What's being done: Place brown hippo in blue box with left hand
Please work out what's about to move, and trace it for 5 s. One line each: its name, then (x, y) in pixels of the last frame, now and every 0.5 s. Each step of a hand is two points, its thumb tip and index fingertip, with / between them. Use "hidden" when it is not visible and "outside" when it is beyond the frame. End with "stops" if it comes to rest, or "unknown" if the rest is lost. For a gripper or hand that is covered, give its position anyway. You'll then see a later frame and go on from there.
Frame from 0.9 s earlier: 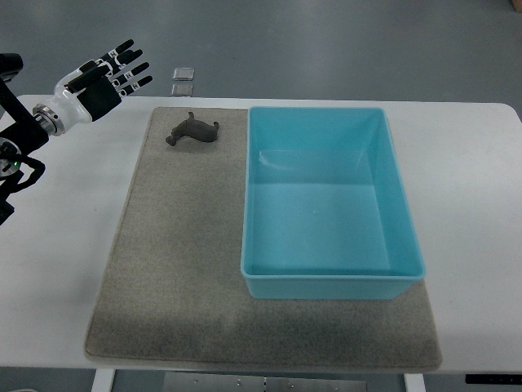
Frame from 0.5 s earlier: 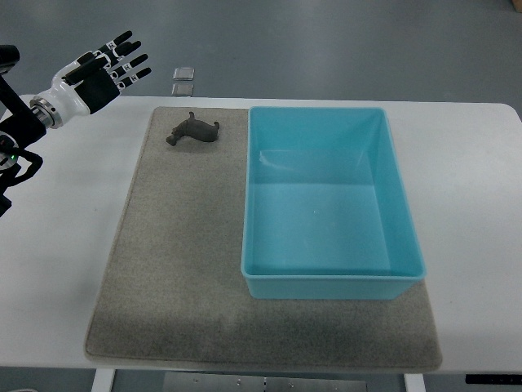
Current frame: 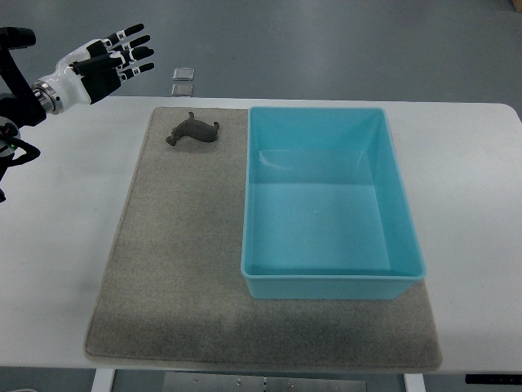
brown toy hippo: (194, 131) (194, 131) (194, 131) (194, 131) (194, 131) (194, 131) (194, 131) (194, 131) (194, 128) (195, 104) (202, 74)
black and white robot hand: (122, 60)/(143, 26) (174, 78)/(173, 28) (178, 99)/(186, 49) (183, 120)/(199, 69) (188, 137)/(209, 88) (193, 142)/(212, 102) (196, 145)/(212, 113) (197, 143)/(210, 118) (197, 138)/(208, 119) (199, 116)/(210, 95) (206, 87)/(219, 64)

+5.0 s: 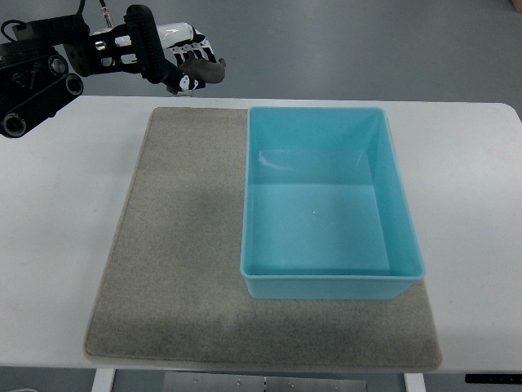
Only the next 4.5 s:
brown toy hippo: (198, 72) (253, 100) (297, 154) (307, 178) (311, 146) stops
black and white robot hand: (203, 85)/(215, 62) (253, 116)/(273, 94) (292, 168)/(316, 151) (302, 192)/(325, 175) (297, 185)/(346, 119) (243, 133)/(276, 80) (189, 81)/(207, 41) (136, 29)/(138, 3) (138, 33)/(140, 8) (139, 37)/(141, 12)

